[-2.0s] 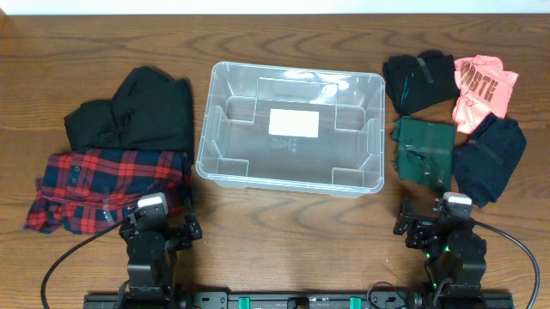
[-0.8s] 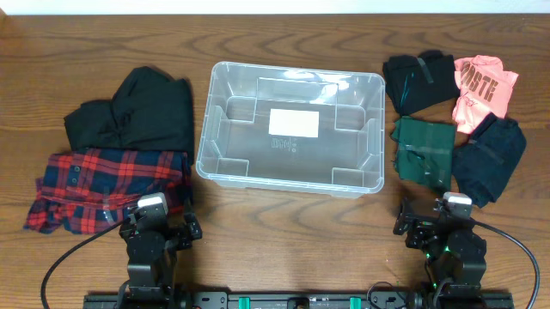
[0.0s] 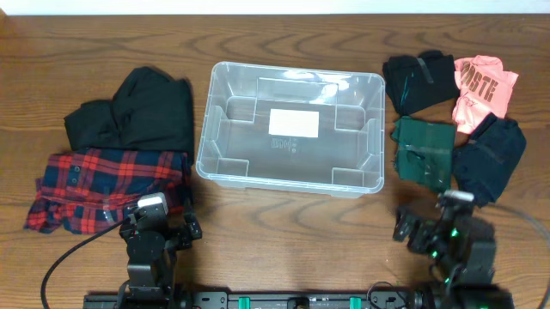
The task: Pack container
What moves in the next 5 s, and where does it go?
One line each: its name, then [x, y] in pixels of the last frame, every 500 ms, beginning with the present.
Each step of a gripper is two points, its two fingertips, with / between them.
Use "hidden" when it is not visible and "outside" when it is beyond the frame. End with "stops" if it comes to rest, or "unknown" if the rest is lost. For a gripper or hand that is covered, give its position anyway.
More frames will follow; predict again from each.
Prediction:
navy taped clothing bundle: [488, 160] [488, 160] [488, 160] [487, 160] [487, 160] [492, 140] [372, 76] [272, 91] [247, 124] [245, 139] [249, 140]
robot's right gripper: [400, 206]/[442, 216] [418, 125]/[461, 140] [513, 141]/[534, 176] [509, 160]/[528, 193] [486, 159]/[497, 173] [496, 152]/[499, 155] [374, 78]/[378, 78] [263, 100]/[265, 101] [247, 133]/[250, 134] [274, 134]/[288, 137] [440, 100]/[479, 121]

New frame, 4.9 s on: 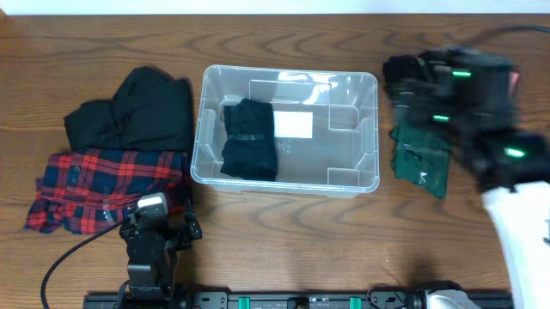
green taped clothing bundle: [422, 155] [422, 155] [422, 155] [418, 149] [411, 124] [297, 111] [284, 133] [290, 141] [295, 141] stops
robot's right gripper: [402, 92]/[439, 104] [467, 137]/[495, 163] [435, 138]/[456, 156] [429, 152]/[431, 154] [427, 110]/[428, 111] [304, 101]/[306, 102] [296, 121]/[297, 121] [305, 127]/[317, 131] [367, 95]/[393, 101] [501, 107]/[521, 132] [495, 108]/[509, 131]

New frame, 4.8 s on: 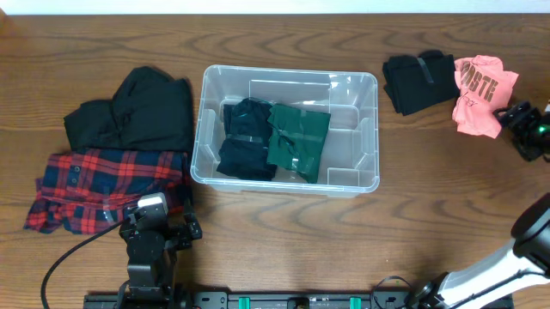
pink printed shirt: [483, 95] [480, 94] [476, 93] [437, 101] [378, 98] [336, 103] [329, 120] [330, 133] [332, 140] stops
robot's right gripper: [496, 112]/[511, 136] [493, 106]/[504, 128] [476, 116]/[477, 118] [488, 95]/[490, 97] [384, 103]/[386, 103] [329, 103]/[331, 104] [331, 108]/[333, 109] [324, 136]/[335, 141] [353, 130]/[353, 130] [326, 141]/[326, 141] [316, 113]/[343, 111]

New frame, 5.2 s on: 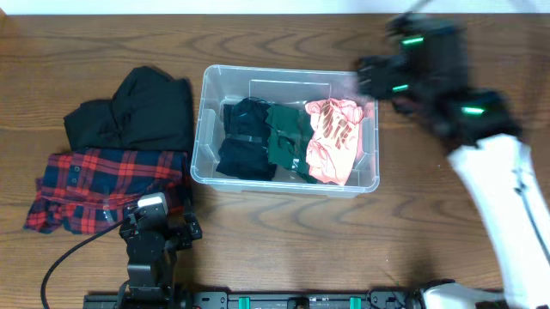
black taped clothing bundle: [418, 81] [418, 81] [421, 82] [424, 85] [428, 88] [346, 105] [264, 123] [249, 129] [251, 132] stops
robot's right gripper: [367, 63]/[401, 67] [429, 72]/[450, 92] [417, 73]/[431, 95] [424, 91]/[426, 93] [438, 82]/[438, 82] [340, 79]/[341, 79] [251, 110]/[253, 110] [264, 129]/[276, 127] [253, 111]/[264, 107] [252, 143]/[276, 132] [392, 76]/[443, 80]

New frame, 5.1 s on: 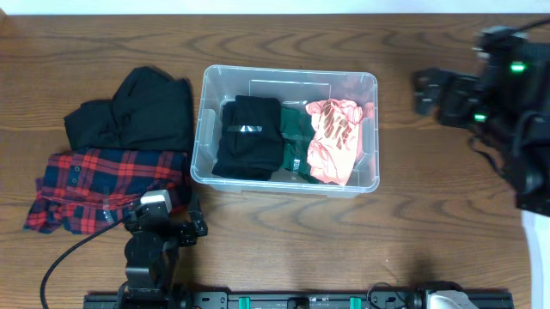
red and navy plaid shirt: [110, 189] [110, 189] [110, 189] [110, 189] [110, 189] [112, 188] [115, 177] [97, 128] [178, 80] [221, 84] [249, 100]
robot's left gripper: [153, 201]/[195, 195] [140, 177]/[189, 173] [87, 162]/[141, 141] [30, 223]/[51, 173] [63, 256]/[60, 212] [78, 230]/[78, 192] [93, 205]/[94, 203] [55, 145]/[55, 142] [154, 81]/[155, 79] [264, 80]/[266, 77] [274, 105]/[278, 102]
robot's right gripper: [427, 78]/[479, 91] [473, 95]/[522, 121] stops

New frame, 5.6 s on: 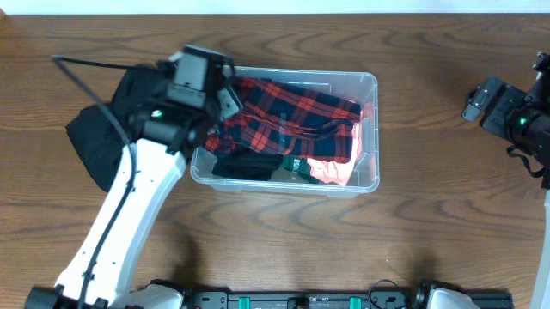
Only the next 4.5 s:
large black garment: [135, 124] [135, 124] [135, 124] [135, 124] [135, 124] [135, 124] [136, 125] [140, 121] [203, 93] [325, 118]
robot's left gripper: [202, 110]/[229, 94] [234, 117]/[245, 116] [229, 121]/[252, 120] [67, 129]/[104, 94] [66, 179]/[86, 144] [87, 174]/[103, 143] [111, 160]/[112, 155] [83, 121]/[84, 120] [210, 66]/[211, 67] [319, 88]/[320, 88]

